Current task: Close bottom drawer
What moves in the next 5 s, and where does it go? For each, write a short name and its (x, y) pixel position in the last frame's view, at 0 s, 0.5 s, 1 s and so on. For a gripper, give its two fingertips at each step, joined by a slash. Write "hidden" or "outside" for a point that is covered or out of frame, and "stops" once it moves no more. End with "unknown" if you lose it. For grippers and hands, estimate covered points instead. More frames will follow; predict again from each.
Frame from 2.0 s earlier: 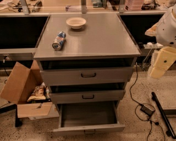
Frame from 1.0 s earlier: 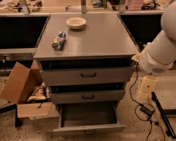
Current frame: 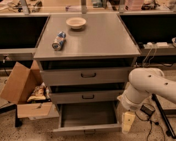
robot gripper with yellow fingers: (117, 98)/(125, 132) (117, 99)/(125, 133) (114, 104)/(123, 136) (112, 110)/(122, 139) (111, 116)/(121, 140) (110, 119)/(119, 140) (109, 121)/(118, 140) (109, 128)/(113, 140) (108, 136)/(109, 138) (107, 137)/(108, 138) (105, 136)/(106, 138)

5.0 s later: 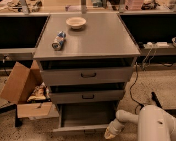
grey drawer with black handle: (89, 118) (89, 117) (89, 117) (89, 117) (89, 117) (89, 115) (89, 115) (89, 114) (89, 114) (89, 112) (88, 111)
robot gripper with yellow fingers: (105, 136)/(106, 138) (104, 135)/(105, 137) (104, 135)/(105, 137) (104, 135)/(105, 137) (103, 135)/(105, 137) (102, 129)/(108, 140) (102, 126)/(111, 140) (102, 127)/(108, 139) (104, 130)/(105, 132) (104, 128)/(105, 130) (105, 127)/(106, 128)

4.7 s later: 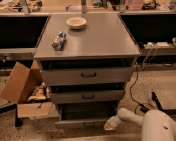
grey drawer with black handle: (89, 112) (88, 111) (88, 110) (88, 110) (88, 109) (88, 106) stops
robot gripper with yellow fingers: (105, 128)/(106, 130) (105, 126)/(106, 128) (104, 124)/(106, 129) (104, 122)/(107, 131) (104, 120)/(108, 133) (104, 116)/(111, 135) (103, 116)/(108, 132) (103, 117)/(105, 126) (104, 117)/(105, 119) stops

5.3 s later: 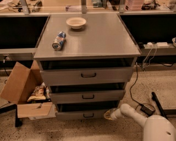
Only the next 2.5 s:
robot gripper with yellow fingers: (104, 116)/(105, 118) (104, 115)/(105, 119) (104, 112)/(106, 123) (104, 110)/(108, 126) (103, 109)/(108, 127) (103, 109)/(107, 127)

